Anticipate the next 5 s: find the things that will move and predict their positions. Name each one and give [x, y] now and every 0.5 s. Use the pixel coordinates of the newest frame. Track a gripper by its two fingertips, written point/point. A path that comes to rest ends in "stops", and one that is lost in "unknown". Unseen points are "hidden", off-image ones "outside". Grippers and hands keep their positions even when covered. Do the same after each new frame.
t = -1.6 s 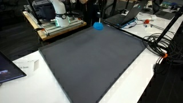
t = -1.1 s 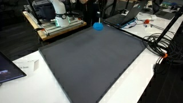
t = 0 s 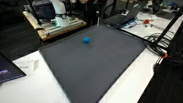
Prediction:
thin wooden stick: [98, 21] [96, 20] [95, 19] [96, 18] [97, 20] [97, 25] [97, 30] [96, 35] [95, 38] [94, 39] [93, 40]
gripper: [98, 17]/[99, 16] [96, 18]/[97, 17] [94, 16]/[95, 16] [98, 12]/[99, 12] [98, 15]/[99, 15] [99, 17]/[100, 17] [99, 25]/[100, 25] [98, 31]/[99, 32] [97, 35]/[98, 35] [96, 36]/[97, 36] [96, 37]/[97, 37]

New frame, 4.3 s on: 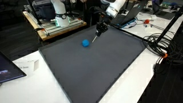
thin wooden stick: [95, 39] [94, 40] [94, 39] [95, 38] [94, 36] [91, 33] [90, 32] [88, 33] [87, 34] [85, 35] [85, 37]
gripper: [97, 35]/[98, 36] [96, 36]/[97, 37] [97, 36]/[98, 36] [98, 34]/[99, 35] [96, 32]/[97, 32] [92, 29]/[93, 29] [89, 28]/[91, 28] [87, 29]/[88, 28] [84, 30]/[85, 30] [82, 32]/[84, 31] [81, 35]/[82, 34]

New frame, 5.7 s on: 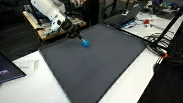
thin wooden stick: [84, 41] [84, 42] [84, 41] [84, 36] [82, 32] [82, 33] [80, 34] [80, 35] [81, 36] [82, 38] [83, 40]
gripper: [80, 39]/[81, 38] [80, 41]/[81, 40] [81, 39]/[82, 38] [80, 34]/[81, 33] [79, 29]/[80, 28] [79, 30]/[80, 29] [77, 32]/[78, 31] [77, 32]/[78, 31] [78, 34]/[79, 33] [79, 36]/[80, 35] [81, 38]/[82, 37]

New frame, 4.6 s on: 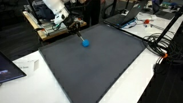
blue dough ball: [86, 43] [86, 43] [86, 43] [84, 42] [83, 40] [85, 40] [89, 41] [93, 42] [92, 42] stops
thin wooden stick: [82, 39] [84, 40] [85, 41] [83, 40] [81, 37] [83, 34] [88, 30] [93, 25] [95, 26] [97, 26] [95, 25]
gripper: [79, 36]/[80, 36] [81, 38]/[82, 37] [82, 39]/[83, 38] [80, 37]/[81, 36] [78, 35]/[79, 34] [78, 33]/[79, 32] [82, 28]/[83, 27] [91, 22]/[92, 21] [95, 21]/[96, 21] stops

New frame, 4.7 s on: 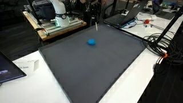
thin wooden stick: [96, 26] [95, 25] [97, 22] [100, 22] [103, 24] [104, 27] [105, 32] [105, 35] [106, 35] [108, 33] [107, 32]
gripper: [95, 22]/[96, 21] [95, 20]/[96, 20] [98, 18]/[99, 18] [102, 18]/[103, 19] [105, 20]/[106, 21] [107, 24]/[107, 24] [108, 29]/[109, 29] [108, 32]/[109, 32] [109, 32]/[110, 33] [111, 30]/[111, 31] [111, 28]/[112, 28]

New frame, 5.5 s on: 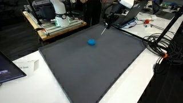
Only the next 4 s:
thin wooden stick: [104, 31] [98, 33] [97, 36] [96, 40] [95, 41] [94, 39] [94, 36] stops
gripper: [106, 28]/[107, 28] [99, 30]/[100, 29] [95, 34]/[97, 33] [93, 38]/[94, 37] [92, 40]/[94, 39] [91, 38]/[92, 36] [90, 35]/[91, 34] [90, 33]/[91, 32] [89, 34]/[90, 33]

